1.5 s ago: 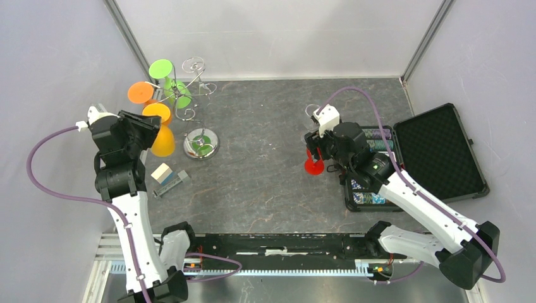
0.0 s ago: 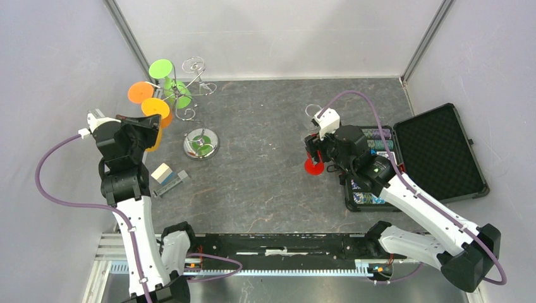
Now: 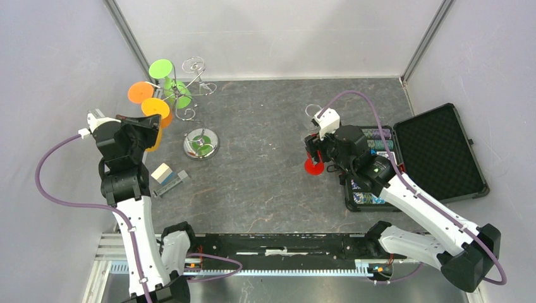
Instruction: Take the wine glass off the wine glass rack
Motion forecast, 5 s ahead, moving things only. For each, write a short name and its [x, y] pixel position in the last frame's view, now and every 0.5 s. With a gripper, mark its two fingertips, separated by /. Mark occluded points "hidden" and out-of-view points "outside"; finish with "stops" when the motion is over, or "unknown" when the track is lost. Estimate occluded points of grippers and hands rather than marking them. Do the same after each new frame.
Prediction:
yellow wine glass: [153, 126] [159, 119] [164, 112] [169, 120] [179, 115] [208, 106] [238, 96] [256, 95] [259, 98] [262, 101] [272, 93]
robot's left gripper: [157, 115]/[157, 115] [149, 111]/[149, 111] [161, 99]/[161, 99] [164, 106]/[164, 106] [156, 99]/[156, 99] [168, 76]/[168, 76] [217, 87]/[217, 87] [231, 94]/[231, 94] [224, 99]/[224, 99] [220, 104]/[220, 104] [240, 114]/[217, 110]
robot's right gripper: [307, 146]/[324, 136] [308, 147]/[325, 137] [310, 149]/[326, 138] [305, 151]/[322, 140] [293, 159]/[310, 143] [286, 156]/[300, 141] [283, 142]/[289, 131] [290, 135]/[291, 123] [292, 126]/[287, 110] [279, 119]/[277, 114] [286, 116]/[286, 116]

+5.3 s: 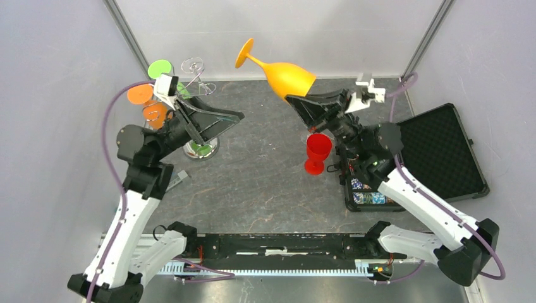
yellow wine glass: [279, 74] [284, 100] [286, 120] [287, 128] stops
robot's left gripper: [243, 113]/[239, 116] [196, 115]/[217, 119] [191, 121]/[214, 123] [191, 124]/[215, 125] [191, 124]/[215, 126] [191, 124]/[215, 126] [190, 124]/[214, 124] [187, 120]/[212, 119] [185, 96]/[210, 90] [122, 103]/[142, 84] [131, 119]/[136, 98]
robot's right gripper: [289, 93]/[289, 93] [294, 111]/[294, 111] [282, 126]/[282, 126] [283, 132]/[284, 131] [282, 129]/[282, 129] [280, 124]/[281, 123] [277, 121]/[280, 118] [273, 128]/[282, 120] [280, 124]/[294, 113] [288, 131]/[303, 120] [295, 147]/[310, 136]

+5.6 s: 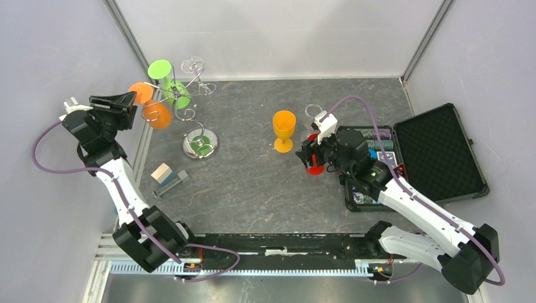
orange wine glass: [151, 106] [147, 108] [146, 109] [142, 99] [147, 97] [142, 102] [133, 102] [140, 77] [189, 64] [237, 81] [261, 97]
robot's left gripper: [134, 105]/[134, 93] [135, 100]/[135, 97] [135, 96]/[135, 96] [132, 84]/[132, 84] [136, 82]/[136, 82] [142, 87]/[142, 87] [122, 89]/[122, 89] [125, 62]/[125, 62] [157, 47]/[157, 47] [212, 71]/[212, 71] [231, 83]/[231, 83]
robot's right gripper: [297, 151]/[311, 140] [297, 151]/[311, 140] [296, 151]/[311, 140] [295, 150]/[310, 139] [295, 151]/[310, 139] [296, 151]/[310, 139] [296, 151]/[311, 139] [292, 154]/[309, 139] [287, 152]/[301, 137] [286, 141]/[291, 129] [285, 129]/[283, 117]

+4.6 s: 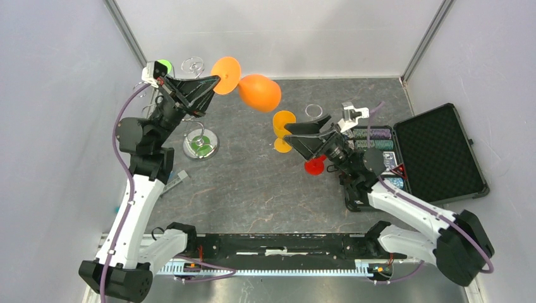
orange wine glass: [250, 87] [265, 100] [268, 100] [275, 101] [287, 118] [293, 145] [290, 149] [288, 153] [286, 155] stops
robot's left gripper: [219, 75]/[219, 75] [232, 86]/[232, 86] [231, 89]/[227, 87] [235, 103]/[216, 95] [229, 101]/[233, 104] [223, 106]/[234, 109] [210, 106]/[226, 109] [206, 108]/[223, 109] [203, 108]/[221, 108] [197, 108]/[216, 107] [190, 85]/[212, 76]
robot's right gripper: [285, 135]/[286, 124] [290, 128]/[285, 113] [282, 119]/[282, 119] [289, 111]/[289, 111] [291, 135]/[291, 135] [294, 156]/[294, 156] [288, 160]/[288, 160] [291, 161]/[291, 161] [290, 165]/[293, 160] [284, 159]/[290, 148] [289, 143]/[301, 130]

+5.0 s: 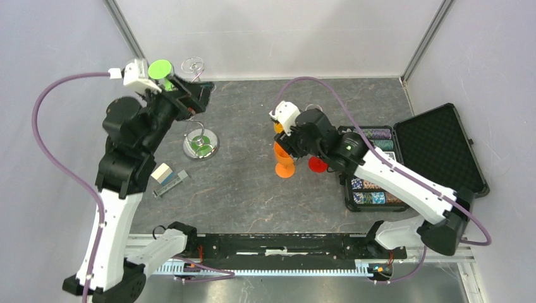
green wine glass: [171, 85] [171, 85] [171, 85] [163, 79] [166, 76] [176, 84] stops
robot's left gripper: [190, 90]/[212, 83] [162, 74]/[176, 63] [158, 79]/[164, 69] [172, 74]/[175, 63] [175, 70]/[177, 63] [162, 69]/[167, 59] [163, 65]/[167, 55] [182, 60]/[188, 51] [192, 74]/[201, 62] [188, 76]/[197, 64] [190, 71]/[193, 65]
robot's right gripper: [286, 145]/[298, 132] [296, 146]/[309, 134] [296, 146]/[309, 135] [296, 148]/[309, 137] [295, 151]/[307, 140] [294, 151]/[306, 140] [293, 152]/[306, 141] [292, 153]/[304, 143] [293, 157]/[305, 146] stops

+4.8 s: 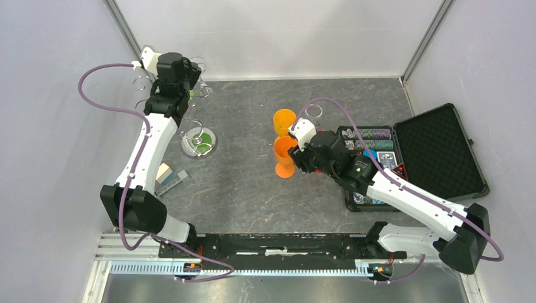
clear wine glass: [201, 79] [200, 78] [199, 77] [198, 74] [192, 72] [188, 69] [192, 66] [210, 62] [234, 68] [247, 105] [248, 132]
robot's left gripper: [190, 71]/[194, 64] [188, 64]/[188, 64] [190, 64]/[190, 64] [196, 61]/[196, 61] [187, 59]/[187, 59] [172, 56]/[172, 56] [182, 47]/[182, 47] [193, 37]/[193, 37] [231, 52]/[231, 52] [230, 96]/[230, 96] [234, 124]/[234, 124]
robot's right gripper: [295, 158]/[306, 148] [295, 159]/[307, 149] [295, 160]/[307, 149] [295, 159]/[307, 149] [295, 160]/[307, 149] [294, 160]/[306, 150] [294, 160]/[306, 150] [293, 160]/[306, 149] [282, 155]/[296, 140] [266, 144]/[279, 121] [245, 146]/[251, 121]

